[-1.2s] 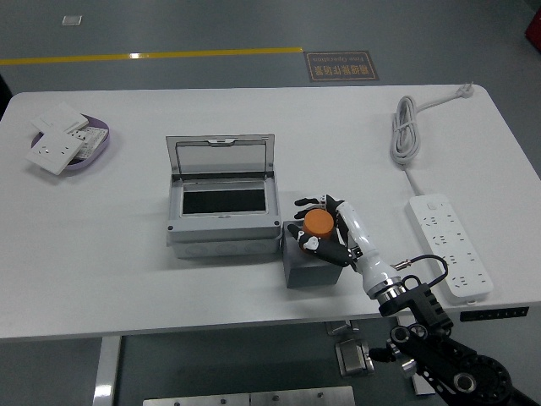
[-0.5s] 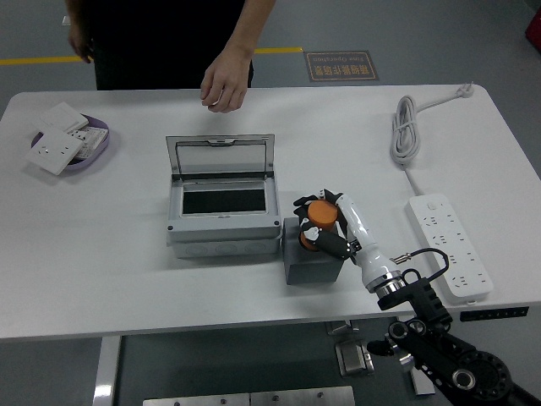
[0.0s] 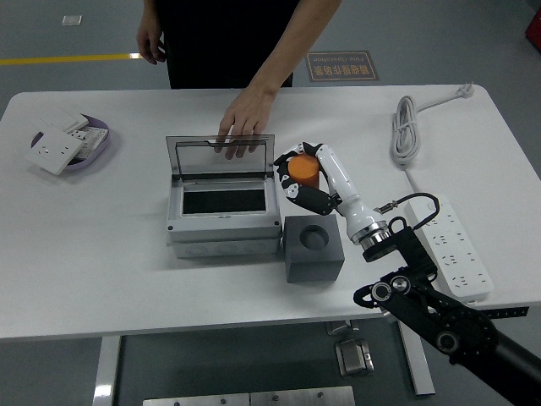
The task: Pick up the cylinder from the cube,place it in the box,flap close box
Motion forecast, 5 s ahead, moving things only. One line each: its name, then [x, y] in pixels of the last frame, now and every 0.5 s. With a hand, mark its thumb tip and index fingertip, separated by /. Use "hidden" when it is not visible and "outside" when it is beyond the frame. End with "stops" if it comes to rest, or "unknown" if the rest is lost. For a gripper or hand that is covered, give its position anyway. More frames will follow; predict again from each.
orange cylinder: [304, 173] [222, 179] [223, 186] [231, 200] [232, 199] [229, 195] hidden hidden hidden hidden hidden
gray box with transparent flap: [223, 200] [223, 200] [223, 200] [223, 200] [223, 200] [223, 200] [223, 200] [223, 200] [223, 201] [223, 206] [221, 211]
white and black robot hand: [281, 175]/[275, 164] [200, 189]/[192, 177] [204, 197]/[197, 171] [215, 211]/[204, 188] [213, 210]/[203, 188] [200, 202]/[191, 184] [167, 186]/[160, 169] [214, 137]/[211, 120] [235, 146]/[233, 129] [235, 170]/[232, 150] [225, 189]/[220, 167]
human hand on the left: [163, 59]/[156, 63] [167, 48]/[161, 53] [167, 53]/[160, 58] stops
human hand on the right: [225, 137]/[217, 151] [218, 142]/[210, 159] [219, 142]/[211, 162] [219, 143]/[211, 166] stops

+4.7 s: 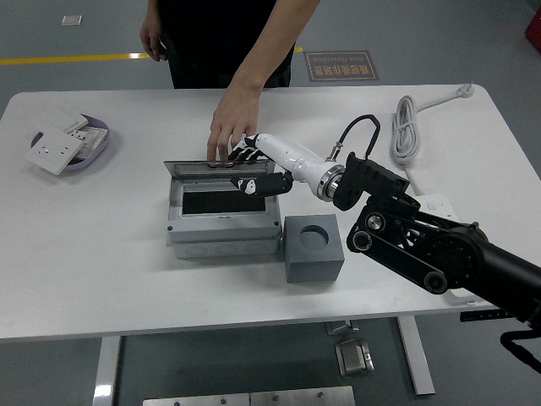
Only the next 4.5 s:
white and black robot hand: [232, 180]/[229, 158] [220, 195]/[214, 173] [222, 206]/[211, 180] [255, 174]/[249, 151] [298, 135]/[298, 114] [354, 98]/[357, 78] [391, 83]/[395, 64] [405, 81]/[411, 61] [400, 92]/[405, 73] [395, 98]/[401, 79]
human hand on the left: [165, 58]/[158, 60] [161, 53]/[156, 57] [138, 47]/[134, 52] outside outside outside outside outside outside outside

